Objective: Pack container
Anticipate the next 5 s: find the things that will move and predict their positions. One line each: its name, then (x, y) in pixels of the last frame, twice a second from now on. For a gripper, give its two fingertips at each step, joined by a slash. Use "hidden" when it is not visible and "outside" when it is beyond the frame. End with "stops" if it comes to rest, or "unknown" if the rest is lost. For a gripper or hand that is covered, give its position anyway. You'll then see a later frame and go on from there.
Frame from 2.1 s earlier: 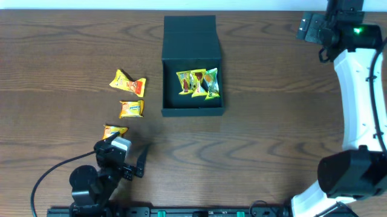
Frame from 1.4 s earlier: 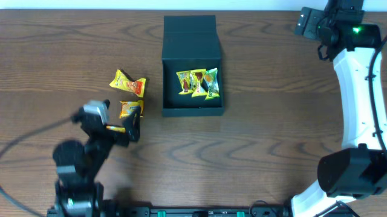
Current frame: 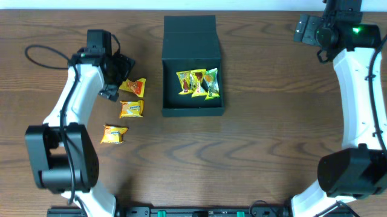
long yellow and orange snack packet: (128, 84) (128, 84) (128, 84) (128, 84) (128, 84) (128, 82) (131, 80) (171, 66) (177, 72) (176, 82) (174, 88)
robot's left gripper: (117, 91)/(129, 67) (125, 97)/(135, 72) (124, 94)/(132, 73) (121, 91)/(129, 71) (122, 93)/(130, 76) (126, 87)/(129, 82) (128, 81)/(131, 77) (173, 53)/(178, 54) (174, 69)/(177, 70) (176, 84)/(179, 85) (170, 83)/(174, 84)
robot's right gripper: (302, 28)/(337, 36) (301, 31)/(336, 38) (301, 33)/(336, 40) (301, 33)/(336, 40) (298, 40)/(333, 46) (298, 41)/(333, 46) (297, 38)/(332, 43) (297, 39)/(331, 44) (295, 39)/(330, 44) (295, 41)/(329, 46) (295, 42)/(329, 47)

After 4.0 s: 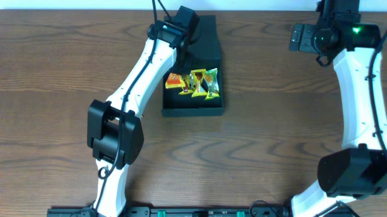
long yellow and orange snack packet: (177, 72) (176, 82) (174, 88) stops
robot's left gripper: (174, 69)/(177, 70) (176, 84)/(179, 85) (170, 83)/(174, 84) (162, 80)/(189, 82) (182, 76)/(183, 76) (199, 84)/(200, 84) (212, 92)/(213, 92) (211, 92)/(218, 93) (210, 94)/(211, 94) (176, 58)/(177, 59) (121, 73)/(122, 73)

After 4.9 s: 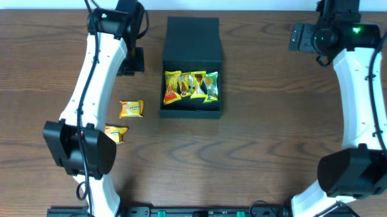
robot's left gripper: (123, 74)/(124, 74) (90, 93)/(90, 93) (109, 148)/(124, 140) (97, 146)/(122, 134) (99, 145)/(124, 137) (106, 143)/(117, 140) (103, 146)/(119, 141) (96, 116)/(123, 120) (99, 132)/(122, 126) (95, 144)/(120, 133) (98, 139)/(122, 128)
robot's right gripper: (295, 39)/(329, 43) (279, 31)/(313, 30) (278, 30)/(312, 28) (280, 30)/(314, 28) (283, 31)/(317, 28) stops

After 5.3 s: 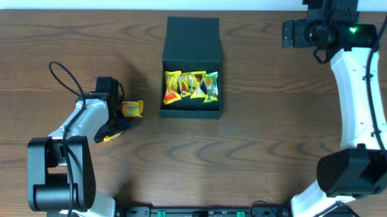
small yellow biscuit packet: (111, 132) (110, 131) (109, 120) hidden hidden hidden hidden hidden hidden hidden (177, 105)
robot's left gripper: (103, 136)/(120, 128) (107, 135)/(117, 130) (103, 109)/(112, 105) (129, 78)/(138, 75) (168, 84)/(177, 84) (175, 101)/(184, 103) (173, 104)/(183, 105) (171, 103)/(185, 105) (170, 71)/(182, 73) (130, 93)/(146, 93) (120, 108)/(144, 105)
robot's right gripper: (283, 32)/(317, 29) (283, 32)/(317, 29) (283, 31)/(317, 29) (283, 30)/(317, 27) (292, 33)/(327, 32) (292, 37)/(326, 36) (292, 37)/(326, 37) (292, 37)/(326, 37) (292, 38)/(326, 37) (291, 38)/(326, 37) (289, 39)/(322, 39)

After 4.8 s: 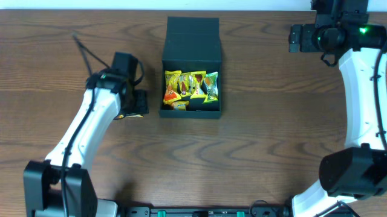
small yellow biscuit packet: (131, 109) (131, 109) (131, 109) (132, 109) (132, 110) (132, 110) (132, 91) hidden hidden hidden (200, 102)
robot's left gripper: (122, 110)/(143, 107) (123, 116)/(145, 113) (118, 112)/(143, 109) (121, 111)/(142, 108) (124, 111)/(140, 109) (125, 112)/(140, 110) (125, 94)/(139, 93) (156, 67)/(169, 67) (193, 81)/(204, 83) (196, 95)/(207, 98) (197, 100)/(208, 102)
robot's right gripper: (289, 38)/(323, 37) (288, 43)/(321, 43) (288, 43)/(321, 43) (288, 44)/(321, 44) (288, 45)/(321, 45) (288, 45)/(321, 45) (288, 45)/(321, 45) (288, 45)/(321, 45) (287, 46)/(321, 46) stops

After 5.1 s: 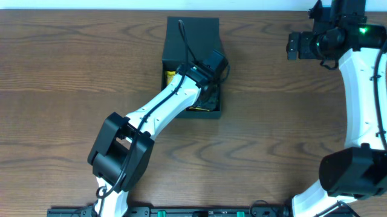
robot's left gripper: (197, 101)/(208, 103) (191, 100)/(210, 104) (189, 97)/(211, 103) (168, 62)/(169, 62) (130, 61)/(131, 61) (141, 92)/(142, 91) (141, 81)/(144, 80) (150, 28)/(151, 28) (149, 38)/(149, 38) (153, 43)/(153, 43) (159, 46)/(159, 46)
robot's right gripper: (287, 48)/(320, 48) (287, 48)/(320, 48) (288, 45)/(321, 45) (285, 43)/(309, 43) (272, 26)/(298, 25) (203, 82)/(225, 75) (207, 74)/(232, 69) (235, 34)/(235, 34) (229, 39)/(229, 39) (228, 49)/(228, 49) (221, 49)/(221, 49)

